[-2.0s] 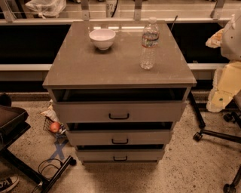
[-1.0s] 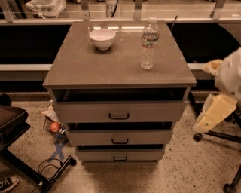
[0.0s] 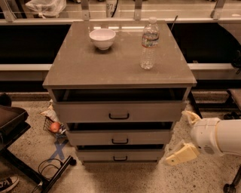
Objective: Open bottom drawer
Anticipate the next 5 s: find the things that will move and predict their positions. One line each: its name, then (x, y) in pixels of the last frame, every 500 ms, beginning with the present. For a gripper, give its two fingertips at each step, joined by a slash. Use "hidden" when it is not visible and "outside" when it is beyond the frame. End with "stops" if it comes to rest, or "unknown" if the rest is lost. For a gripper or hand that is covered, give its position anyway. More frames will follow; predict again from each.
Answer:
robot gripper with yellow fingers: (183, 113)/(165, 162) (183, 114)/(165, 163) (181, 122)/(163, 169) (180, 128)/(162, 173) (179, 134)/(161, 177) (175, 140)/(158, 180) (168, 143)/(153, 182) (160, 148)/(146, 183) (156, 150)/(143, 183) (151, 148)/(140, 179) (149, 147)/(138, 176)

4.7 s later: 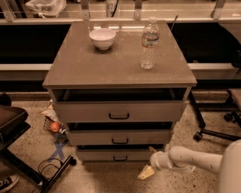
gray drawer with black handle: (120, 154) (120, 154) (120, 154) (120, 154) (120, 156) (119, 158) (119, 159) (119, 162) (119, 166) stops
robot gripper with yellow fingers: (149, 147)/(139, 178) (148, 147)/(138, 176) (147, 147)/(138, 174) (146, 148)/(138, 171) (143, 151)/(140, 162) (142, 154)/(140, 164) (141, 158)/(140, 166) (141, 163)/(140, 169) (141, 172)/(140, 177) (141, 173)/(141, 177) (142, 182)/(142, 184)

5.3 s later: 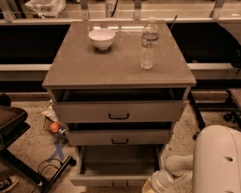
robot gripper with yellow fingers: (143, 189)/(143, 191) (143, 186)/(142, 188) (144, 179)/(144, 182) (146, 171)/(146, 173) (146, 166)/(145, 168) (143, 165)/(143, 168) (139, 170)/(139, 172) (138, 175)/(138, 177) (137, 181)/(137, 184) (139, 176)/(139, 178) (143, 169)/(143, 172)

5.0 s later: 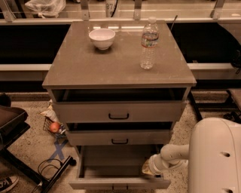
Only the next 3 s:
robot gripper with yellow fingers: (143, 169)/(143, 172) (141, 169)/(141, 171) (141, 169)/(141, 171) (139, 176)/(139, 178) (137, 181)/(137, 183) stops

